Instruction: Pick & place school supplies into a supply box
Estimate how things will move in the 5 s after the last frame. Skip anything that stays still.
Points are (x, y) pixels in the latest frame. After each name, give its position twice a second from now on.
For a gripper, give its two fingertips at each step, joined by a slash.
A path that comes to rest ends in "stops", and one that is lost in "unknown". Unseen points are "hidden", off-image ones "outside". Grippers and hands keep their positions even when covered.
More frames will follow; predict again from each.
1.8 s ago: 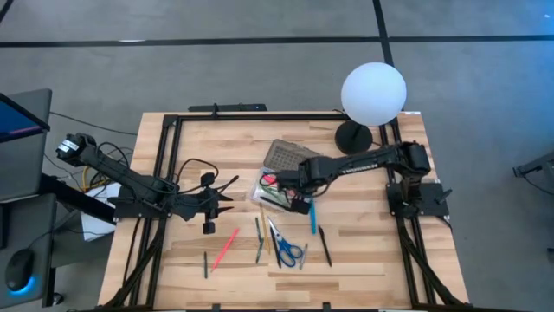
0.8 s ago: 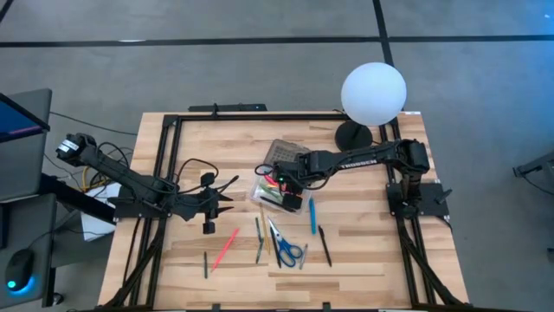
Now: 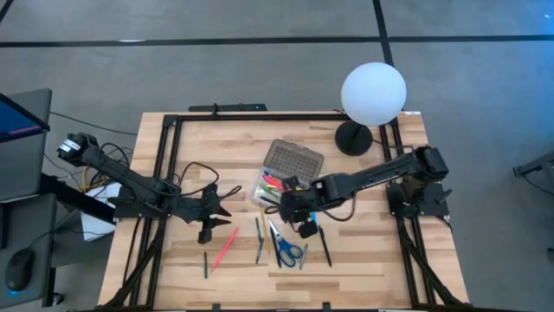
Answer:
short dark green pen: (205, 264) (205, 264) (205, 264) (205, 264) (205, 264) (203, 263) (194, 259) (185, 254) (176, 247) (167, 238) (167, 238)
robot's left gripper: (232, 216)/(232, 222) (234, 226)/(234, 231) (232, 233)/(234, 238) (230, 242)/(232, 247) (226, 240)/(228, 245) (226, 240)/(229, 245) (225, 240)/(228, 244) (224, 241)/(226, 245) (226, 241)/(226, 242) (231, 240)/(231, 240) (233, 240)/(232, 242)
robot's right gripper: (287, 214)/(285, 208) (311, 214)/(309, 208) (324, 221)/(322, 215) (320, 226)/(319, 220) stops

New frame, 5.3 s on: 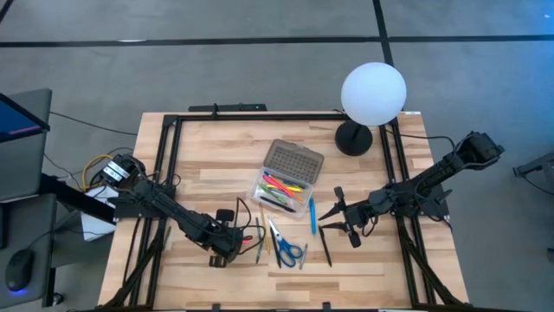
pink pen: (226, 244) (232, 238) (237, 228) (222, 233) (219, 235) (220, 236) (229, 235) (235, 234) (234, 234) stops
robot's left gripper: (233, 239)/(233, 240) (241, 233)/(241, 233) (239, 228)/(239, 230) (225, 228)/(225, 236) (219, 228)/(219, 236) (218, 236)/(218, 237) (229, 230)/(229, 231) (236, 231)/(236, 231) (234, 233)/(234, 236) (237, 230)/(237, 235) (238, 230)/(238, 232)

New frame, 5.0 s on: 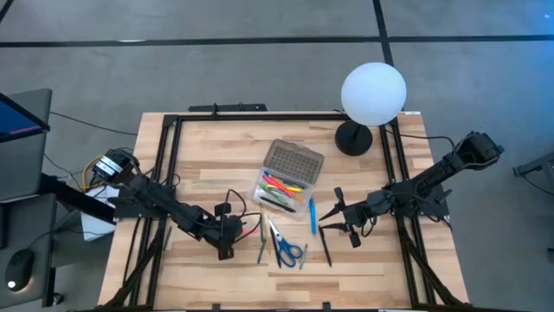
robot's left gripper: (238, 230)/(238, 232) (242, 230)/(242, 230) (241, 229)/(241, 229) (240, 231)/(240, 235) (242, 232)/(242, 232) (242, 229)/(243, 232) (244, 228)/(245, 235) (236, 235)/(237, 242) (229, 235)/(229, 242) stops
robot's right gripper: (320, 227)/(319, 221) (321, 227)/(319, 221) (320, 227)/(319, 221) (316, 218)/(315, 212) (290, 235)/(288, 229) (261, 236)/(259, 229) (260, 235)/(258, 227) (252, 237)/(250, 229) (256, 236)/(255, 230) (257, 233)/(257, 233) (255, 235)/(255, 235)

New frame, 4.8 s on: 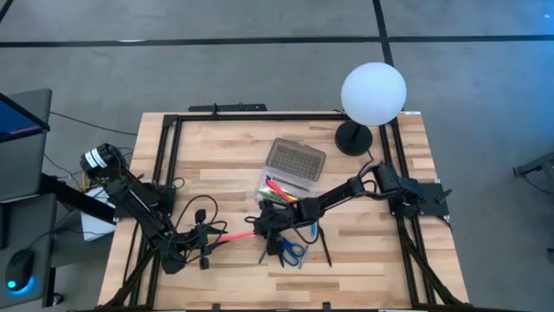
pink pen: (238, 236) (239, 240) (249, 223) (269, 197) (282, 188) (290, 182) stops
robot's left gripper: (228, 234)/(229, 241) (228, 234)/(229, 242) (227, 231)/(228, 239) (225, 232)/(226, 239) (223, 243)/(222, 251) (218, 250)/(218, 258) (218, 244)/(218, 252) (226, 234)/(227, 241) (219, 236)/(221, 243) (209, 237)/(212, 244) (184, 232)/(189, 237)
robot's right gripper: (256, 234)/(256, 233) (254, 237)/(254, 237) (258, 224)/(258, 224) (284, 199)/(284, 199) (290, 195)/(290, 195) (290, 193)/(290, 193) (290, 190)/(290, 190) (310, 186)/(310, 186) (316, 205)/(316, 205) (302, 238)/(302, 238) (291, 280)/(291, 280)

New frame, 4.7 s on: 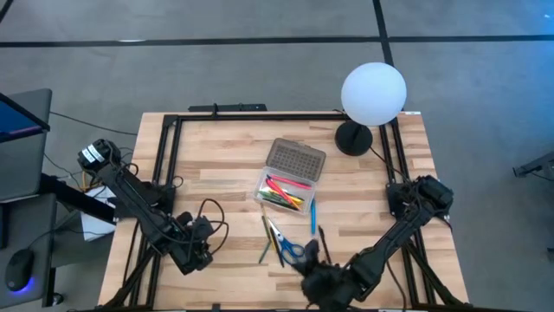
robot's left gripper: (206, 240)/(209, 246) (175, 234)/(180, 238) (170, 231)/(176, 235) (166, 232)/(171, 236) (168, 233)/(174, 238) (166, 235)/(170, 241) (165, 236)/(167, 243) (164, 233)/(164, 240) (174, 239)/(174, 246) (168, 240)/(169, 248) (165, 256)/(166, 263)
robot's right gripper: (293, 267)/(293, 267) (290, 298)/(290, 298) (281, 297)/(281, 297) (279, 294)/(279, 294) (281, 294)/(281, 294) stops

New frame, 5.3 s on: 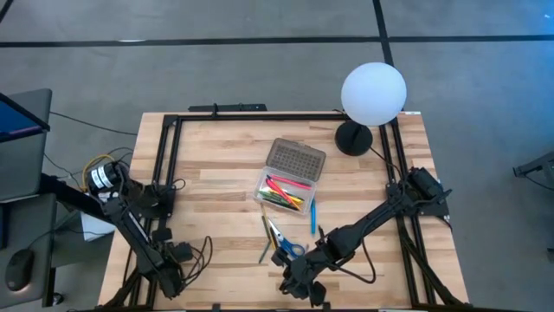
robot's left gripper: (172, 253)/(173, 260) (176, 256)/(177, 263) (180, 258)/(182, 265) (188, 254)/(190, 261) (188, 272)/(190, 280) (187, 281)/(189, 288) (184, 278)/(185, 285) (188, 277)/(189, 278) (194, 273)/(194, 274) (196, 271)/(197, 273) (198, 269)/(198, 271)
robot's right gripper: (280, 289)/(280, 289) (280, 288)/(280, 288) (280, 288)/(280, 288) (280, 288)/(280, 288) (281, 287)/(281, 287) (281, 287)/(281, 287) (280, 286)/(280, 286) (282, 285)/(282, 285) (289, 288)/(289, 288) (287, 254)/(287, 254) (309, 208)/(309, 208)

